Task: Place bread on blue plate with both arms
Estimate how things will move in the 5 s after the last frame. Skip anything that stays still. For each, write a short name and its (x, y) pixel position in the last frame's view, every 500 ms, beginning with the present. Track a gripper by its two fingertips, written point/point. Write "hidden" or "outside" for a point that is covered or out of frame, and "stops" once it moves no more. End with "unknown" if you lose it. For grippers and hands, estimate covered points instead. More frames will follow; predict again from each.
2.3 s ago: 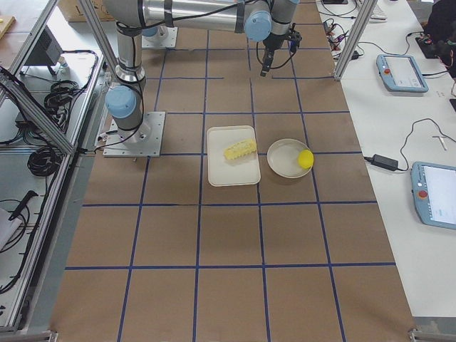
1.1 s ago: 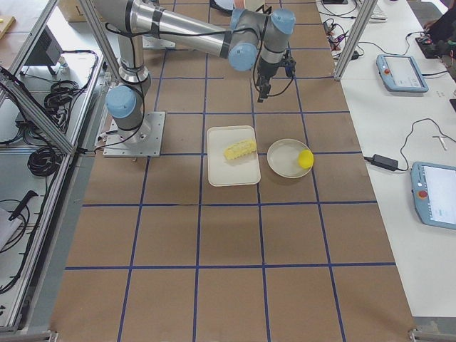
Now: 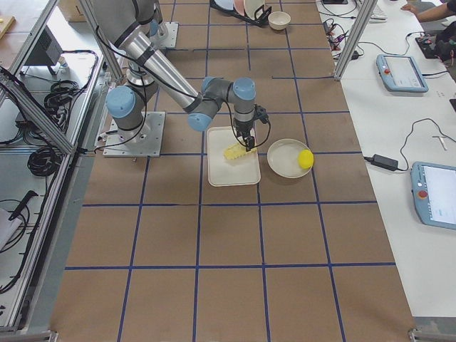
yellow bread: (240, 150) (240, 150) (242, 144) (249, 123) (255, 102) (258, 88) (255, 83) (251, 78) stops
robot's right gripper: (240, 137)/(248, 151) (239, 140)/(247, 152) (243, 144)/(246, 148) (246, 142)/(247, 143) (256, 110)/(256, 112) (269, 76)/(269, 78) (265, 69)/(265, 70) (255, 73)/(255, 74) (258, 76)/(258, 77) stops

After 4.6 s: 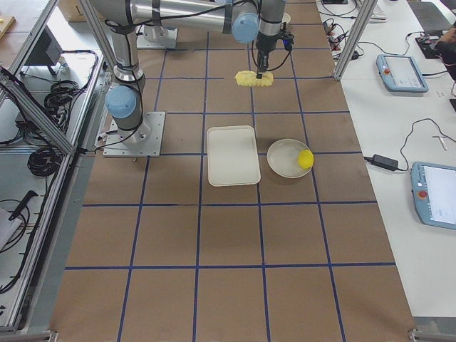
yellow bread: (254, 79) (254, 79) (253, 79) (253, 79) (253, 79) (253, 77) (251, 74) (250, 72) (250, 69) (252, 67) (256, 67)
blue plate: hidden hidden hidden hidden hidden hidden hidden (247, 44) (252, 61) (254, 70) (254, 70)
robot's left gripper: outside outside outside outside outside outside (252, 4)/(252, 5) (262, 38)/(262, 38) (261, 52)/(261, 52) (262, 46)/(262, 49) (263, 20)/(261, 28)
robot's right gripper: (259, 77)/(259, 78) (258, 77)/(258, 78) (258, 77)/(258, 78) (258, 77)/(258, 78) (258, 77)/(258, 78) (258, 75)/(258, 76) (255, 72)/(255, 73) (255, 74)/(255, 75) (253, 72)/(252, 73) (257, 64)/(256, 65) (263, 61)/(262, 62)

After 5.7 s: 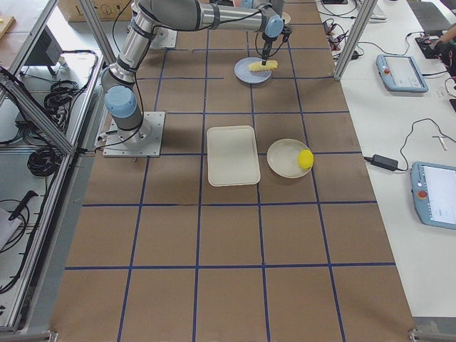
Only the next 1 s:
robot's right gripper: (266, 59)/(264, 65) (274, 56)/(277, 66) (275, 70)/(283, 81)

